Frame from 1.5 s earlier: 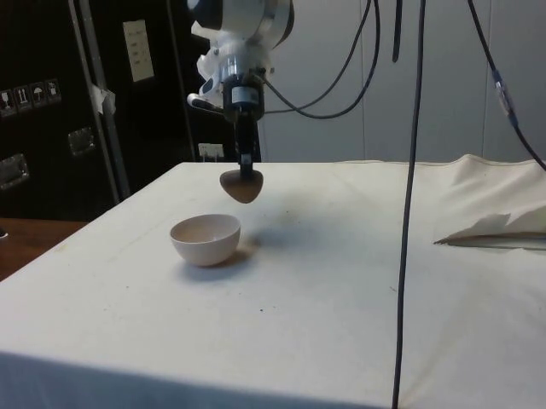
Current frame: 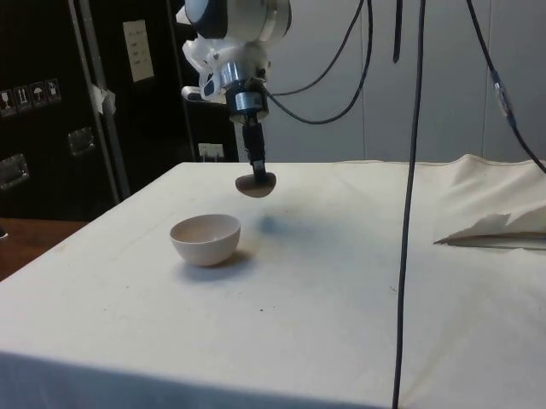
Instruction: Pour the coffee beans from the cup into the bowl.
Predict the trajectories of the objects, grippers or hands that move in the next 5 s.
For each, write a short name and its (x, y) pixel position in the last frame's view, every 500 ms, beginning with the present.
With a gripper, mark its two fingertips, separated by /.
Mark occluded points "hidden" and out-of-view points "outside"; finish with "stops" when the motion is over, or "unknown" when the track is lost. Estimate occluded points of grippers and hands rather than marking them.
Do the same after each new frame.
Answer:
small brown cup: (256, 184) (260, 182) (263, 180) (267, 179) (268, 179) (269, 182) (264, 187) (258, 193) (254, 195) stops
black robot gripper: (260, 182)/(258, 177) (264, 181)/(262, 176) (268, 180)/(266, 175) (271, 179)/(269, 174) (272, 180)/(270, 175) (272, 183)/(270, 178) (268, 188)/(266, 182) (262, 193)/(261, 187) (259, 195)/(257, 189) stops

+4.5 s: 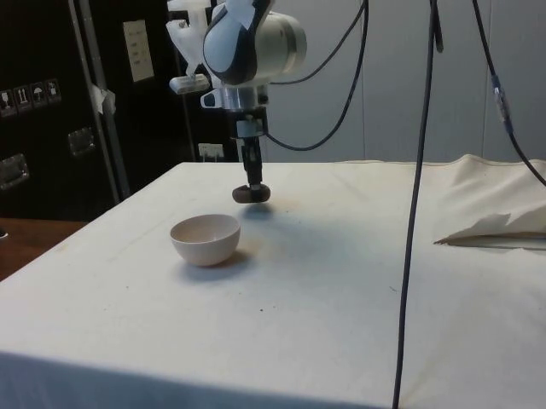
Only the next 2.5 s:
small brown cup: (251, 193) (250, 194) (251, 200) (253, 204) stops
black robot gripper: (255, 194)/(255, 188) (254, 194)/(253, 188) (254, 193)/(253, 183) (253, 189)/(252, 175) (251, 173)/(250, 161) (249, 164)/(249, 153)

